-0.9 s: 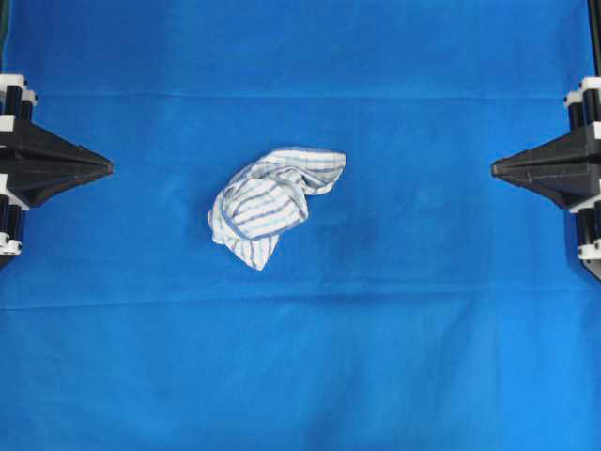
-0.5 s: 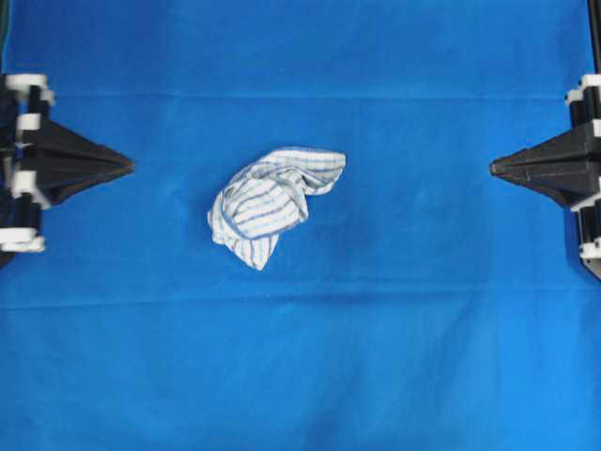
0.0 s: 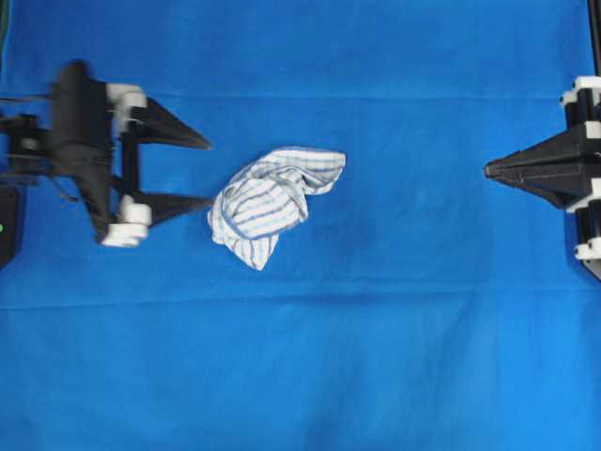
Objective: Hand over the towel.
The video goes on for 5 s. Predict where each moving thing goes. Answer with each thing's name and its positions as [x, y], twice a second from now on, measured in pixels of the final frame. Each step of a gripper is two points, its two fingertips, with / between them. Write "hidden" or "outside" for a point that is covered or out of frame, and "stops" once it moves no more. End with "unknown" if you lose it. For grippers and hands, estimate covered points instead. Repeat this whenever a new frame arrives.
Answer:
blue-striped white towel: [270, 200] [270, 200] [273, 200] [298, 193] [317, 172] [312, 163] [311, 163] [293, 164] [286, 163] [289, 165] [295, 168]
robot's left gripper: [205, 139]/[207, 205] [244, 174]/[248, 236] [253, 187]/[256, 233] [280, 193]/[280, 202] [278, 148]/[279, 160] [272, 146]/[272, 158] [272, 146]/[272, 158] [272, 143]/[272, 155] [272, 142]/[272, 155] [273, 143]/[274, 155] [256, 100]/[258, 189]
robot's right gripper: [478, 181]/[476, 159] [472, 184]/[470, 163] [468, 186]/[466, 165] [468, 186]/[466, 165] [469, 184]/[467, 163] [459, 181]/[457, 159] [373, 190]/[374, 110] [281, 192]/[286, 115] [260, 191]/[264, 125] [262, 178]/[263, 145] [270, 177]/[272, 144]

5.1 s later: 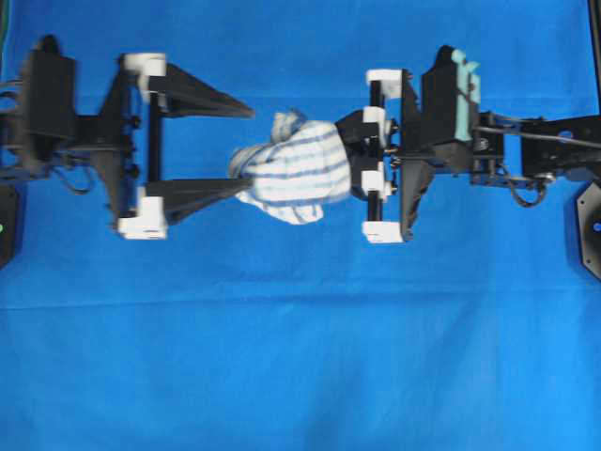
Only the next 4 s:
blue-striped white towel: [296, 169] [290, 184] [280, 209] [275, 220] [273, 219] [271, 207] stops
robot's left gripper: [236, 97]/[237, 187] [196, 89]/[195, 182] [196, 90]/[196, 183] [197, 93]/[197, 185] [198, 93]/[197, 185] [196, 92]/[195, 184] [196, 93]/[195, 184] [133, 91]/[130, 184] [48, 115]/[42, 202]
robot's right gripper: [280, 176]/[281, 143] [288, 183]/[290, 151] [276, 218]/[278, 192] [280, 229]/[283, 205] [276, 237]/[283, 188] [300, 205]/[304, 136] [366, 191]/[367, 112] [414, 186]/[414, 105] [488, 204]/[487, 130]

